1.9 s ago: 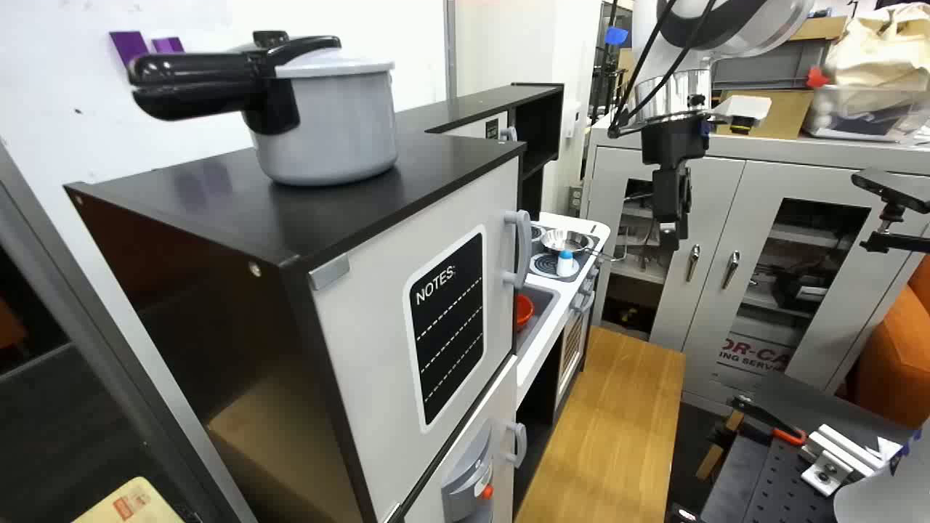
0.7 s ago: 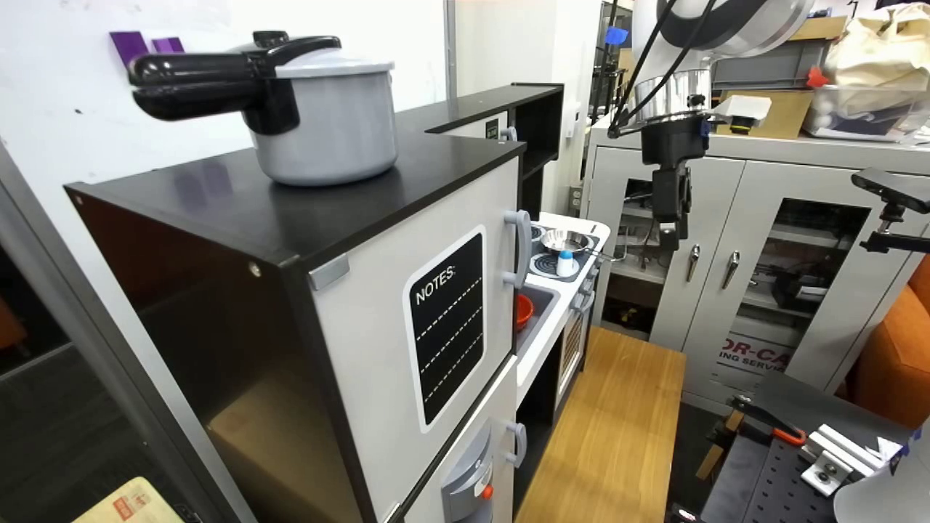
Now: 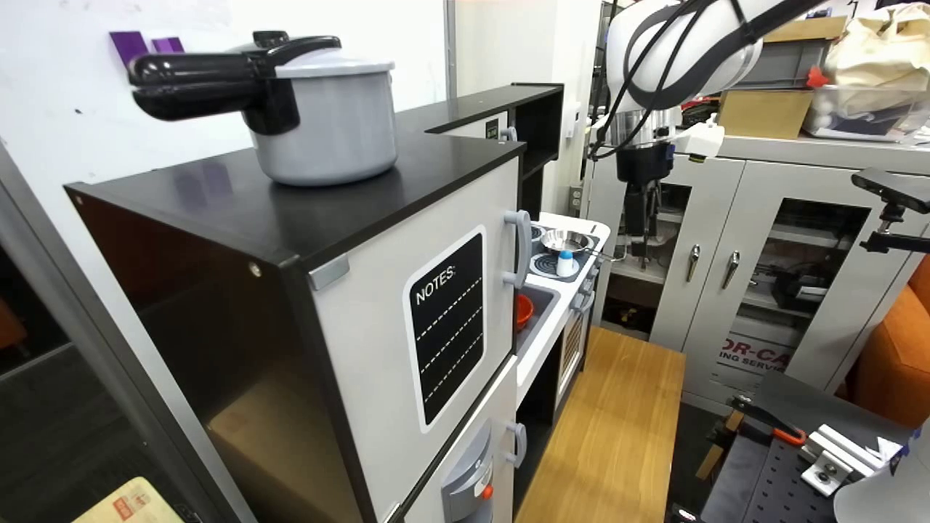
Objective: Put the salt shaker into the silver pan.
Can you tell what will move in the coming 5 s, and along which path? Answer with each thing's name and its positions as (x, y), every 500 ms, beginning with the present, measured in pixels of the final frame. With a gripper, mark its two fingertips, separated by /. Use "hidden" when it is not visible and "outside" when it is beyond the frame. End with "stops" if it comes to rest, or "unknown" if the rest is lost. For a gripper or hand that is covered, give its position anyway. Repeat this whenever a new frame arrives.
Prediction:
gripper: (650, 235)/(641, 254) (635, 235)/(627, 255) (633, 237)/(625, 257) (611, 227)/(602, 250) (594, 237)/(583, 259) (594, 238)/(583, 260) (600, 243)/(585, 263) (586, 243)/(567, 261) (586, 246)/(567, 263) stops

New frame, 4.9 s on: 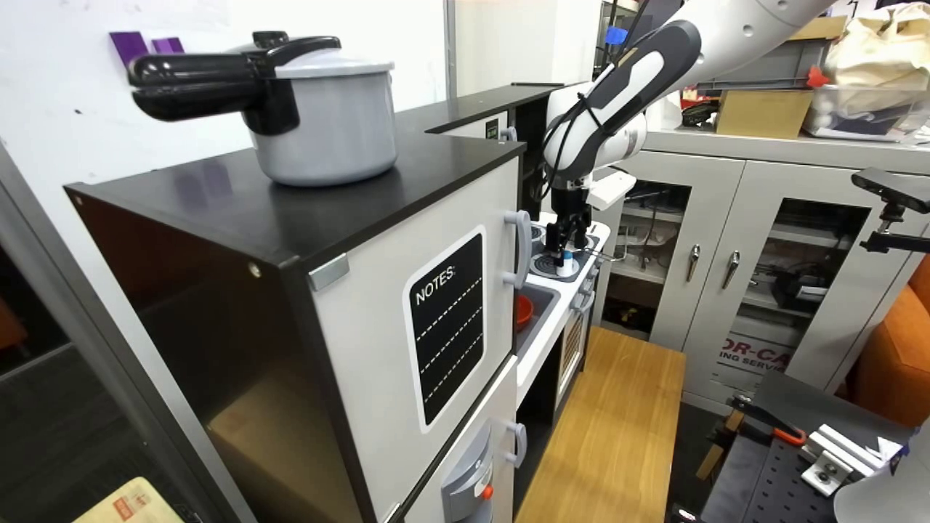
white salt shaker with blue cap: (565, 264) (565, 264) (564, 266) (564, 264) (565, 262) (569, 244) (573, 229) (573, 227) (570, 230) (565, 236) (564, 238)
gripper: (579, 247)/(561, 265) (579, 248)/(561, 265) (574, 255)/(563, 267) (573, 259)/(567, 265) (575, 256)/(570, 262) (576, 246)/(571, 252) (584, 217)/(579, 224) (583, 220)/(578, 226) (579, 223)/(574, 229) (573, 230)/(568, 237) (574, 230)/(568, 236)

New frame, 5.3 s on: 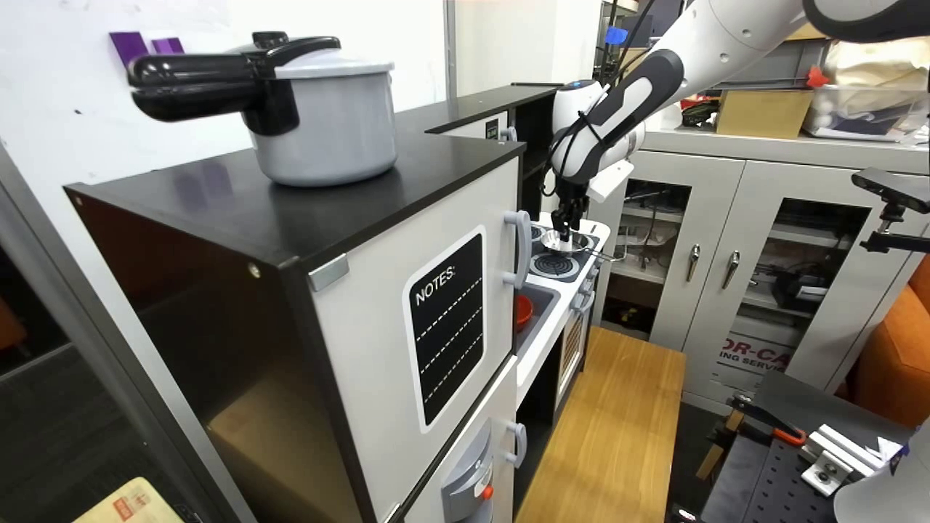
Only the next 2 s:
gripper: (575, 228)/(566, 239) (583, 219)/(565, 238) (594, 235)/(577, 256) (619, 249)/(601, 272) (618, 250)/(600, 274)

